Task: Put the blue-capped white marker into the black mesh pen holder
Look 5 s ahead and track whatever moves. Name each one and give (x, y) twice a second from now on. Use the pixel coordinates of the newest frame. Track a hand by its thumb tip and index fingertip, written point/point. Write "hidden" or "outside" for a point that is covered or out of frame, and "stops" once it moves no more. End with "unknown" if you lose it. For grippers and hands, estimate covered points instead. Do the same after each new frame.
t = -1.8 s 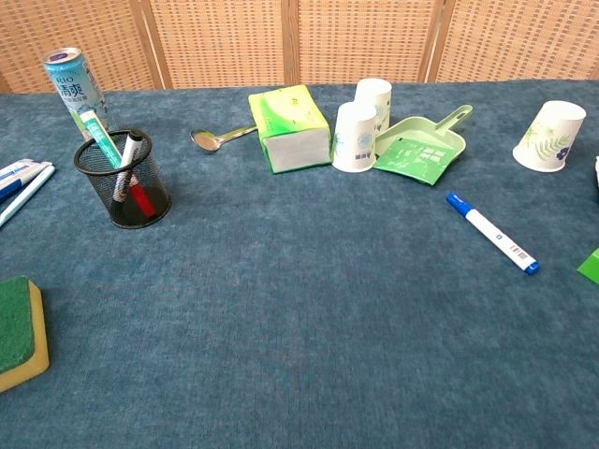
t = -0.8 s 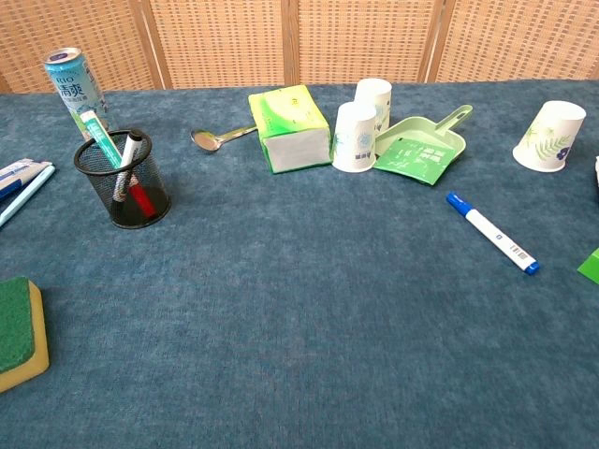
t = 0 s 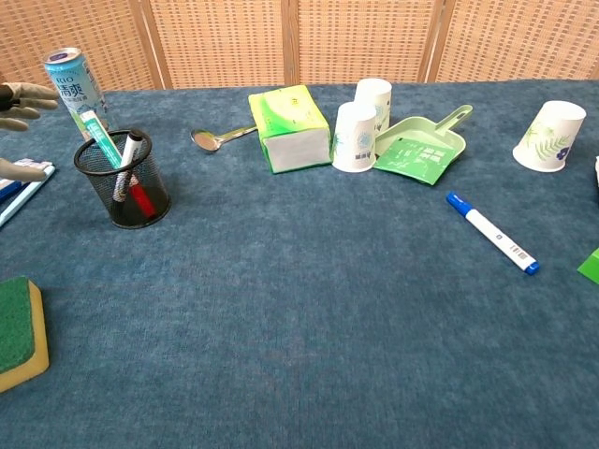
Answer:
black mesh pen holder: (125, 179) (125, 179) (129, 181) (122, 167) (185, 132) (309, 154) (353, 176) (351, 186) (343, 192) stops
red-capped green and white marker: (117, 162) (119, 161) (136, 158) (124, 148) (188, 110) (320, 132) (365, 157) (366, 168) (360, 174) (347, 174) (347, 174)
black-capped white marker: (125, 172) (125, 172) (132, 166) (98, 145) (158, 102) (310, 140) (363, 167) (359, 173) (351, 177) (350, 184) (350, 184)
left robot hand: (44, 175)/(58, 94) (112, 181)/(125, 105) (139, 172)/(148, 99) (134, 154)/(144, 100) (199, 125)/(223, 53) (341, 155)/(366, 80) (393, 179)/(406, 111) (389, 183)/(400, 99) (371, 178)/(384, 73) (276, 142)/(297, 30) (115, 104)/(131, 0)

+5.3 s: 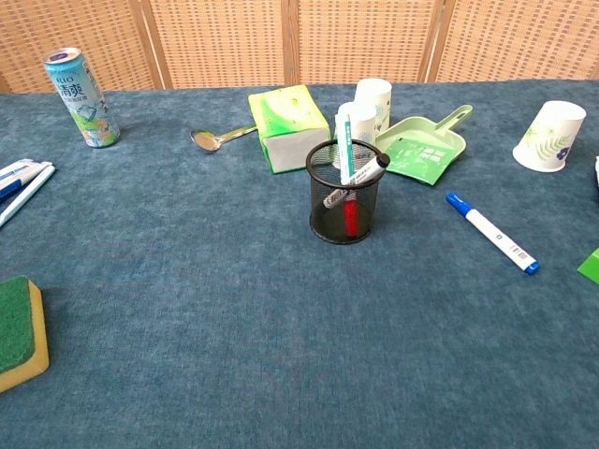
blue-capped white marker: (492, 233) (492, 233) (492, 233) (492, 233) (492, 233) (492, 233) (492, 233) (493, 233) (495, 230) (496, 220) (508, 154)
right robot hand: outside outside (519, 240)/(497, 138) (504, 245)/(499, 194) (499, 247)/(501, 199) (486, 241)/(489, 205) (488, 248)/(490, 212) (495, 249)/(500, 221) (500, 245)/(506, 229) (503, 234)/(509, 218) (518, 170)/(522, 150)

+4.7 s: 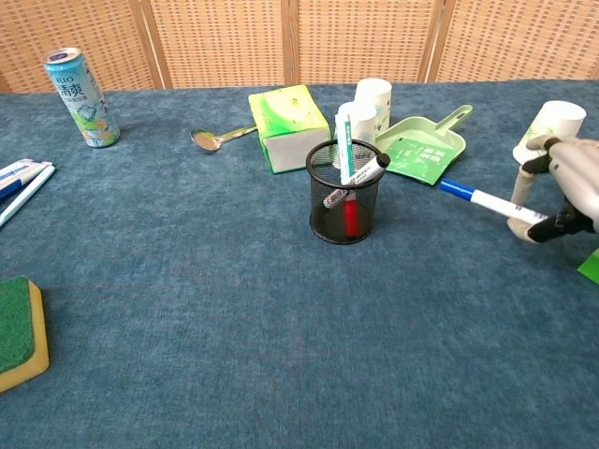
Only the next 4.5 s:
blue-capped white marker: (503, 207) (512, 119) (454, 99) (403, 91) (372, 120) (345, 149) (336, 172) (335, 182) stops
right robot hand: (509, 221)/(516, 205) (524, 137)/(527, 114) (476, 109)/(472, 86) (430, 93)/(421, 72) (389, 120)/(378, 104) (362, 139)/(342, 123) (373, 89)/(336, 65) (423, 36)/(413, 0) outside outside

